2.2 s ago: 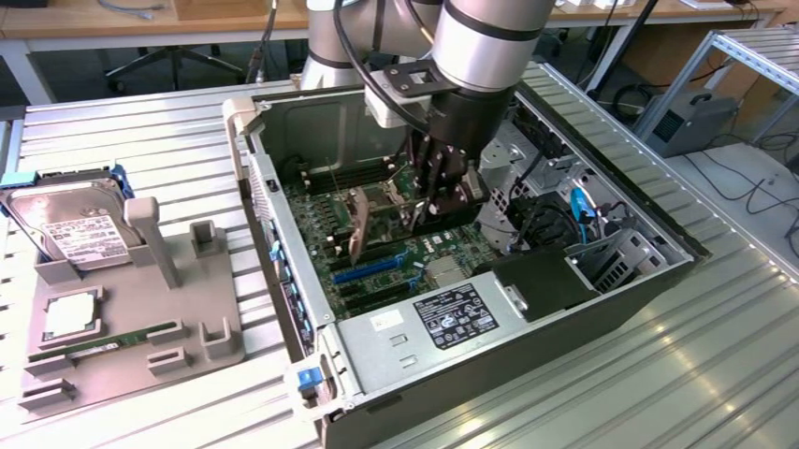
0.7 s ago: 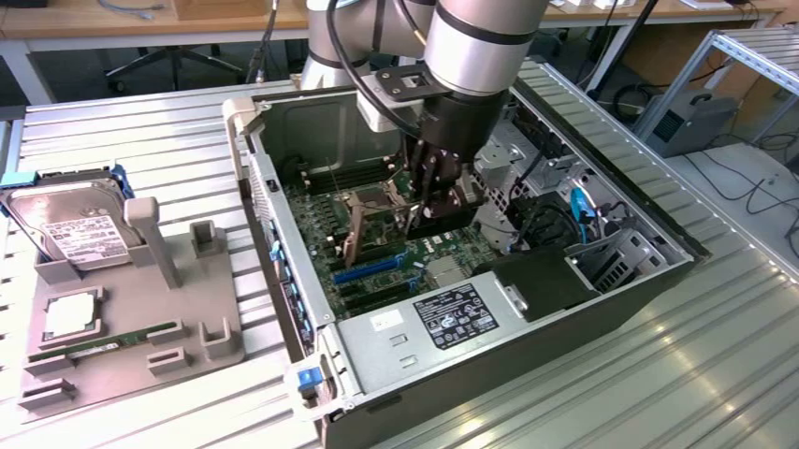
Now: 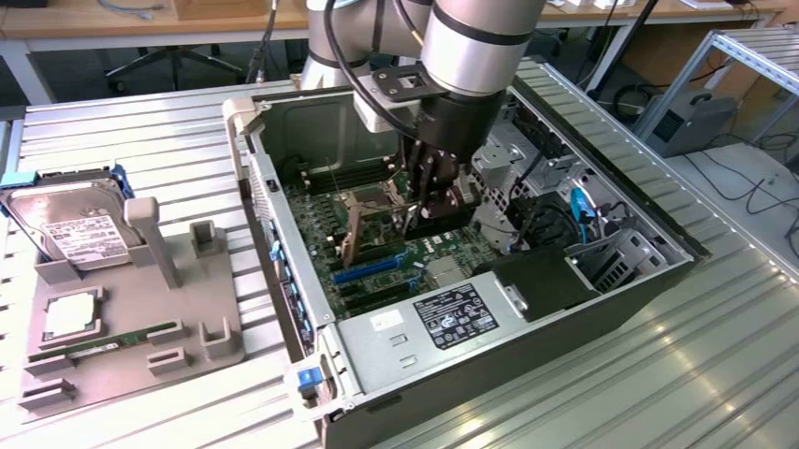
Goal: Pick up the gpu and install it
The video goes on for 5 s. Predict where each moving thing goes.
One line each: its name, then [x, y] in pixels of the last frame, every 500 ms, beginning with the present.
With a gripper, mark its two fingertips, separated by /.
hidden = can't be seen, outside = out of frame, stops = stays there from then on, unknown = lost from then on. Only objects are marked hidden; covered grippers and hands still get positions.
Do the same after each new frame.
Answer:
graphics card: [411, 220] [409, 220] [407, 221] [405, 221] [403, 222] [401, 222] [400, 222] [398, 222] stops
gripper: [413, 211]/[420, 222] [412, 211]/[418, 223] [410, 212]/[416, 223] [408, 213]/[414, 224] [406, 214]/[412, 225] [404, 215]/[410, 226] [402, 215]/[408, 227] [401, 216]/[407, 227] stops

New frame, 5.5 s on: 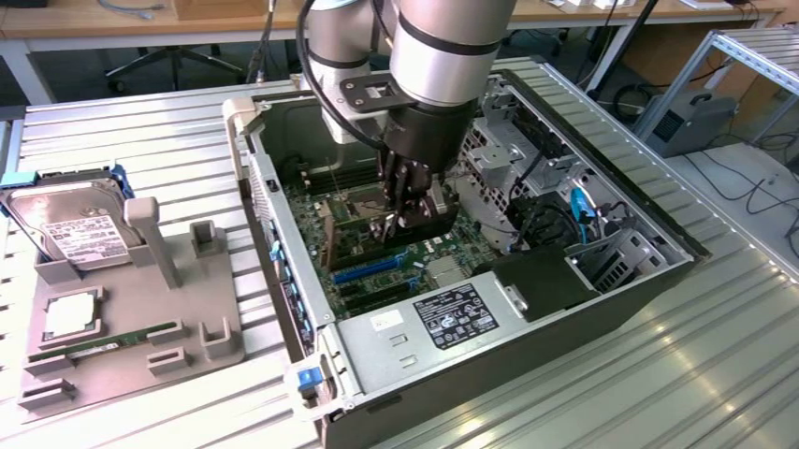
graphics card: [391, 223] [389, 222] [385, 218] [382, 217] [380, 219] [379, 222] [377, 226] [376, 229] [375, 233] [373, 236] [371, 238]
gripper: [393, 219]/[399, 230] [390, 220]/[396, 231] [387, 217]/[393, 228] [385, 214]/[390, 225] [381, 216]/[387, 227] [379, 218]/[385, 229] [378, 220]/[384, 232] [377, 224]/[383, 235] [376, 228]/[382, 239] [374, 232]/[379, 243] [372, 234]/[378, 245]

